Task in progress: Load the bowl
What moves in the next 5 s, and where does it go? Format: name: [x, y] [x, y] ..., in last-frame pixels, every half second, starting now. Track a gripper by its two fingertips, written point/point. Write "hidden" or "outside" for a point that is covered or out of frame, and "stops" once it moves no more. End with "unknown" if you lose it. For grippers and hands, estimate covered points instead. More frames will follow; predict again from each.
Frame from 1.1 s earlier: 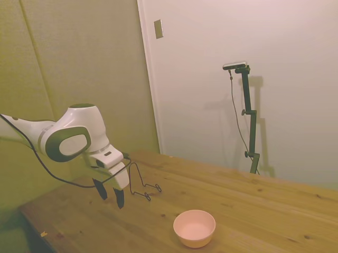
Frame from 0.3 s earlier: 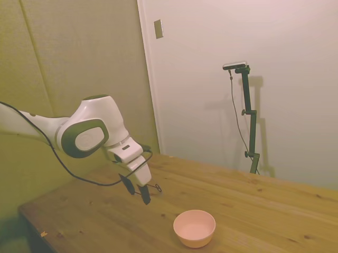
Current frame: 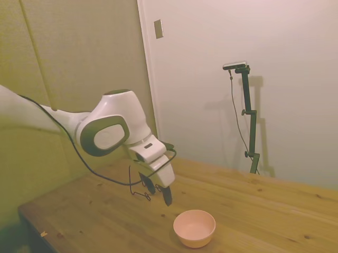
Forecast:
pink bowl: [194, 228] [194, 228] [194, 228] [194, 228] [196, 225] [198, 221] [175, 199] [152, 176] [146, 173] [143, 174] [143, 177]
gripper: [171, 204]/[157, 193] [189, 214]/[175, 203] [194, 224]/[179, 213] [193, 224]/[184, 217] [191, 224]/[188, 221] [187, 210]/[187, 210] [153, 165]/[153, 165] [139, 158]/[139, 158] [140, 161]/[140, 161] [137, 162]/[137, 162] [137, 165]/[137, 165]

